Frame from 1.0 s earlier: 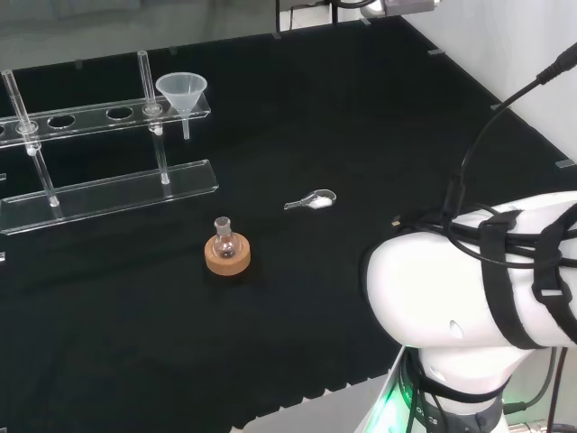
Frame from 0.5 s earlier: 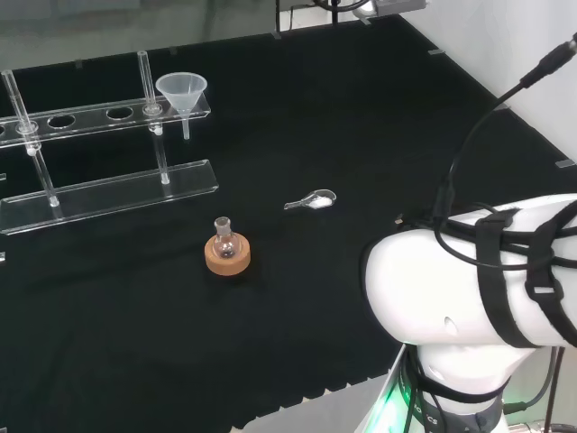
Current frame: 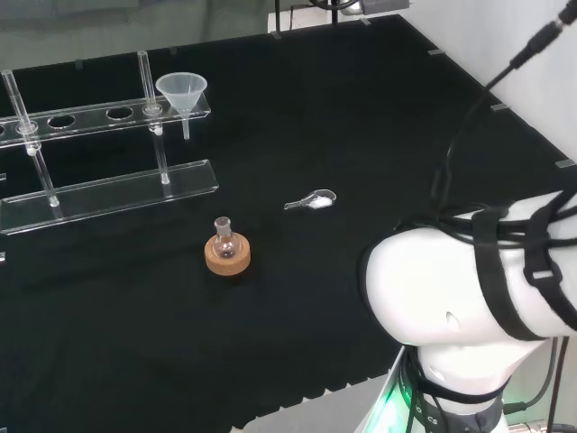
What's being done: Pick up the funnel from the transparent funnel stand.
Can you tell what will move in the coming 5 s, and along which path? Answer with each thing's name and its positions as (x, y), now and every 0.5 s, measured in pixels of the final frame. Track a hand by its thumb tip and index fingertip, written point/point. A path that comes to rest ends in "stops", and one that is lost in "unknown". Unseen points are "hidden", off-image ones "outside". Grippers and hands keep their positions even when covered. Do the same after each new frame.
robot hand: outside outside outside outside (164, 19)/(194, 3) (153, 49)/(179, 19) (142, 79)/(165, 35) (148, 100)/(169, 57) (150, 100)/(171, 57) stops

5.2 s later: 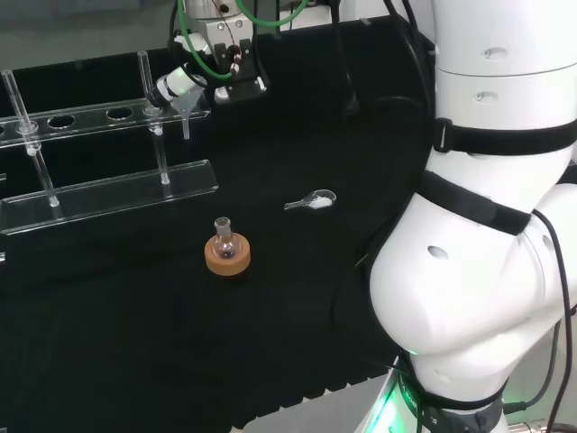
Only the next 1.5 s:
robot hand: (152, 101)/(174, 60) (155, 104)/(180, 66) (155, 106)/(183, 70) (158, 104)/(183, 70)

